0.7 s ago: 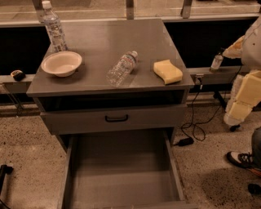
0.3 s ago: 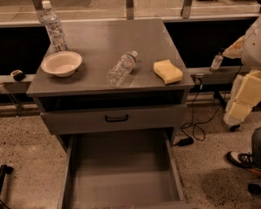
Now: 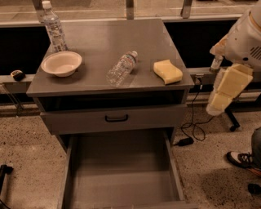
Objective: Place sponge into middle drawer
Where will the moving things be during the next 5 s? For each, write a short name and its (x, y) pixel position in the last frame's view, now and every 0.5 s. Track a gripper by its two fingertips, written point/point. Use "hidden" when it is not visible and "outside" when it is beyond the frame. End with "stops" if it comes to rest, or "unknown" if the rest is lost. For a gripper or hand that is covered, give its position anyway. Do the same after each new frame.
yellow sponge: (168, 72) (168, 72) (168, 72) (168, 72) (168, 72) (166, 73) (167, 73) (171, 72) (168, 85) (160, 105) (157, 114)
robot gripper: (212, 112)/(211, 51) (176, 94)/(182, 49) (161, 86)/(171, 51) (157, 84)/(169, 56) (153, 82)/(167, 60) (157, 81)/(166, 65) (162, 81)/(168, 67) (167, 81)/(174, 67) (167, 95)/(173, 80) (161, 115)/(165, 98) (158, 124)/(160, 105)

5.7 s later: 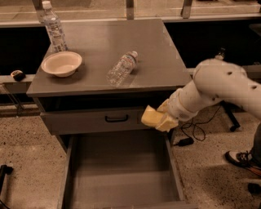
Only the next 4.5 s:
yellow sponge: (156, 118) (153, 123) (149, 129) (141, 148) (137, 158) (136, 161) (136, 161) (136, 163) (137, 168) (136, 167)
robot gripper: (157, 129)/(158, 109) (155, 133)/(154, 115) (150, 139)/(150, 120) (142, 158)/(140, 140) (139, 168)/(137, 150) (137, 170)/(136, 154) (137, 170)/(136, 154) (136, 172)/(136, 156) (137, 177)/(135, 154) (140, 182)/(137, 146)

